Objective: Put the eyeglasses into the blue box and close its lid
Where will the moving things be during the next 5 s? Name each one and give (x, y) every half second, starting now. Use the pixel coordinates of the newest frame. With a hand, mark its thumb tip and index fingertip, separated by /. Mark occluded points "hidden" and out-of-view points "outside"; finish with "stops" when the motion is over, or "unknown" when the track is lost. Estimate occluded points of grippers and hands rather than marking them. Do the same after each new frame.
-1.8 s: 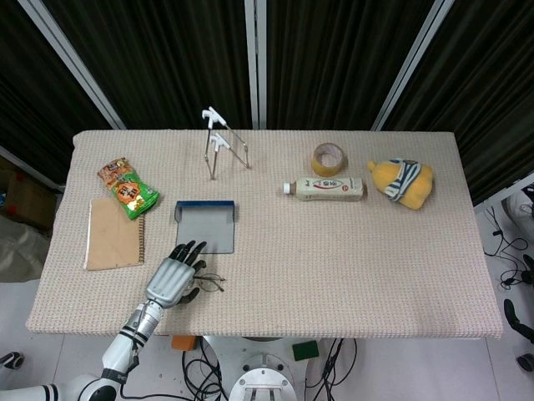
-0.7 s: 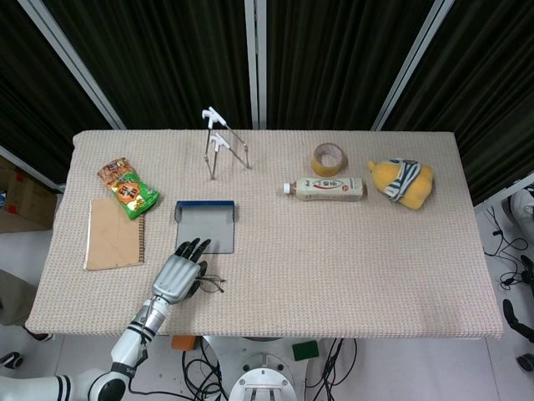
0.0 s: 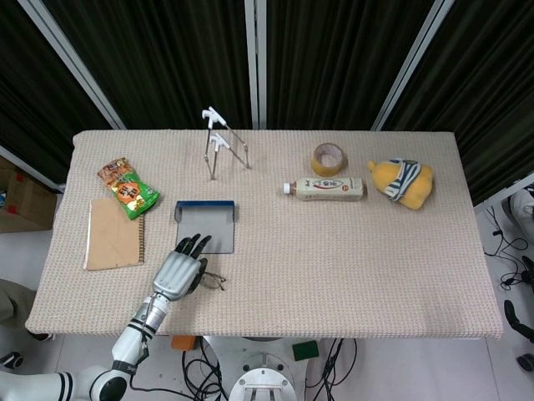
thin-framed eyeglasses: (203, 278) (201, 244) (202, 232) (204, 220) (206, 221) (205, 222) (205, 220) (202, 214) stops
left robot hand: (201, 275)/(203, 269) (203, 243)/(205, 237) (200, 232)/(202, 225) (199, 221)/(200, 213) (203, 221)/(205, 212) (208, 230)/(205, 214) (207, 233)/(202, 214) (205, 229)/(199, 210) (203, 225)/(197, 207) (204, 236)/(199, 213) (201, 250)/(197, 224)

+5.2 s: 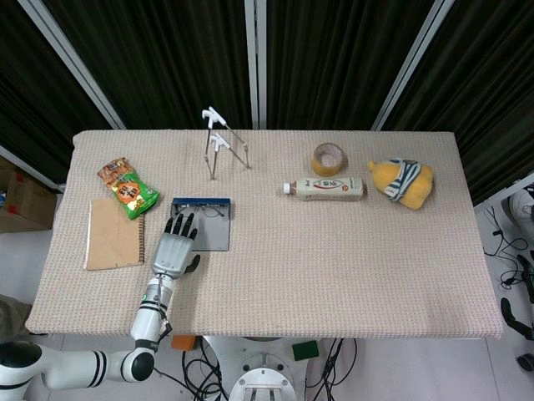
thin-framed eyeglasses: (201, 211) (202, 209) (203, 202) (204, 198) (207, 197) (209, 196) (210, 207) (209, 225) hidden hidden hidden
blue glasses box with grey lining: (200, 224) (202, 223) (202, 216) (201, 212) (205, 208) (208, 204) (209, 212) (199, 241) (188, 260) stops
left robot hand: (199, 256)/(196, 229) (202, 254)/(200, 228) (196, 245)/(199, 222) (191, 238)/(197, 215) (191, 233)/(198, 212) (193, 225)/(200, 209) (197, 228)/(201, 214) (186, 245)/(189, 229) (179, 252)/(185, 233) (186, 249)/(195, 222) (185, 245)/(200, 207)

